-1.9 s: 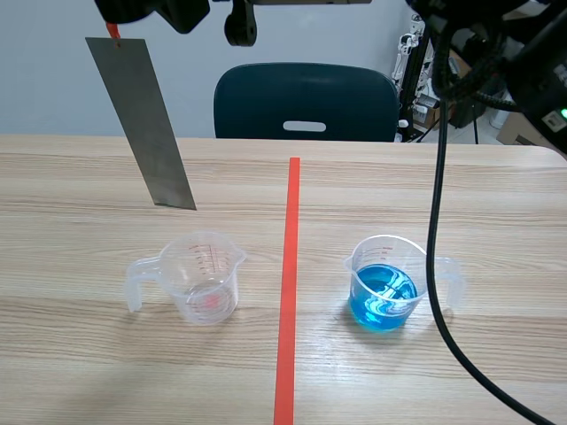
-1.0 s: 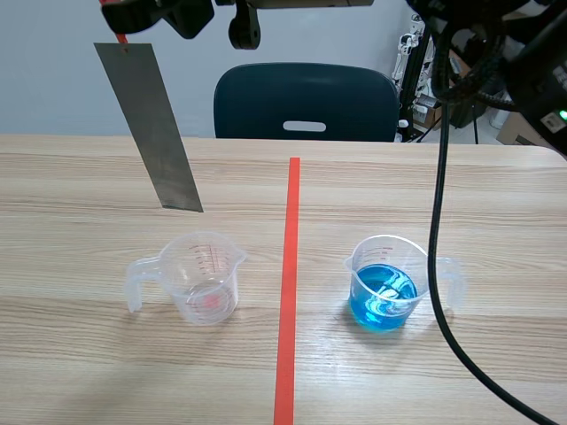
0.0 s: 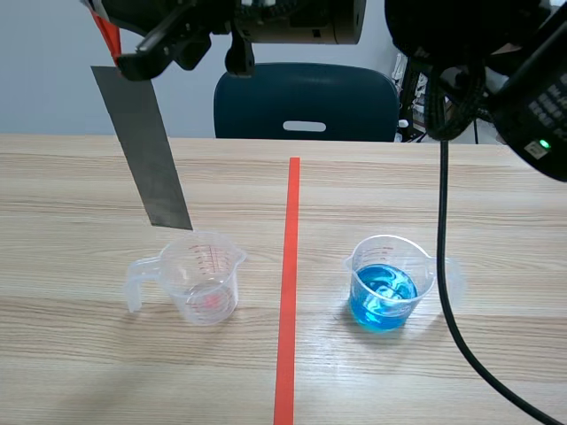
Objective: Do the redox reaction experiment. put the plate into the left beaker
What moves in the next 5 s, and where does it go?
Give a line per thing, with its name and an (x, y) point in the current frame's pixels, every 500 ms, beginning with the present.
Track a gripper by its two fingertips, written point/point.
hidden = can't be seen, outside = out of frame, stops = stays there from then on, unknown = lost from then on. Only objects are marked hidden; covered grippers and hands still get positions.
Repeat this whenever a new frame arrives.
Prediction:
metal plate with red tab: (144, 142) (149, 149) (154, 156) (167, 167) (167, 186) (175, 193) (178, 216) (176, 227) (179, 236) (185, 244) (187, 248)
robot's right gripper: outside (105, 4)/(107, 3) (118, 26)/(119, 25) (125, 39)/(127, 38) (130, 65)/(132, 64) (142, 85)/(143, 84) (151, 113)/(152, 111) (143, 135)/(144, 134) (158, 158)/(159, 156) (165, 168)/(166, 167) (159, 170)/(160, 169)

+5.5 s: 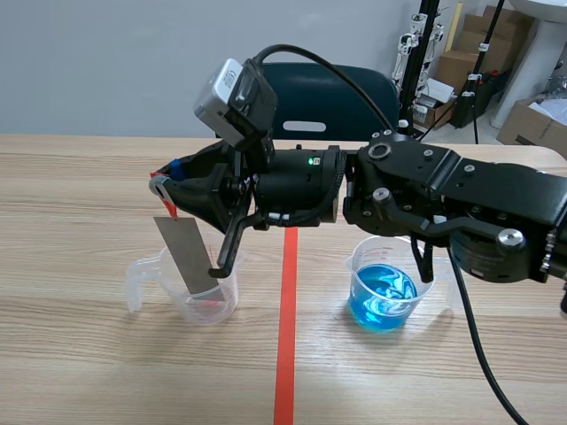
metal plate with red tab: (188, 251) (189, 252) (184, 253) (183, 252) (183, 256) (182, 263) (181, 267) stops
robot's right gripper: (165, 176)/(166, 175) (166, 178)/(166, 177) (157, 180)/(158, 179) (159, 182)/(160, 181) (160, 182)/(161, 181) (152, 206)/(174, 170) (140, 226)/(184, 154) stops

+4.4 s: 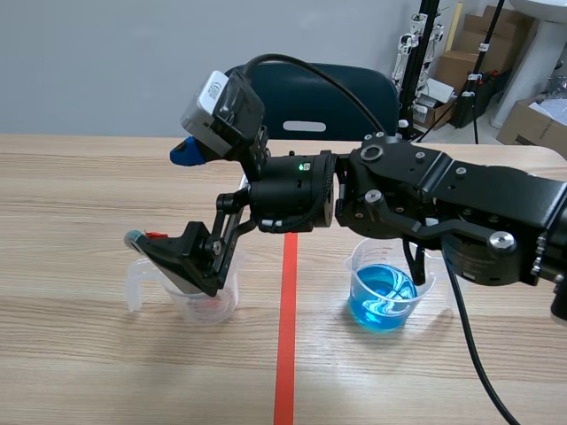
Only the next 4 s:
robot's right gripper: (140, 226)/(184, 154) (141, 228)/(185, 156) (141, 228)/(185, 156) (151, 238)/(191, 167) stops

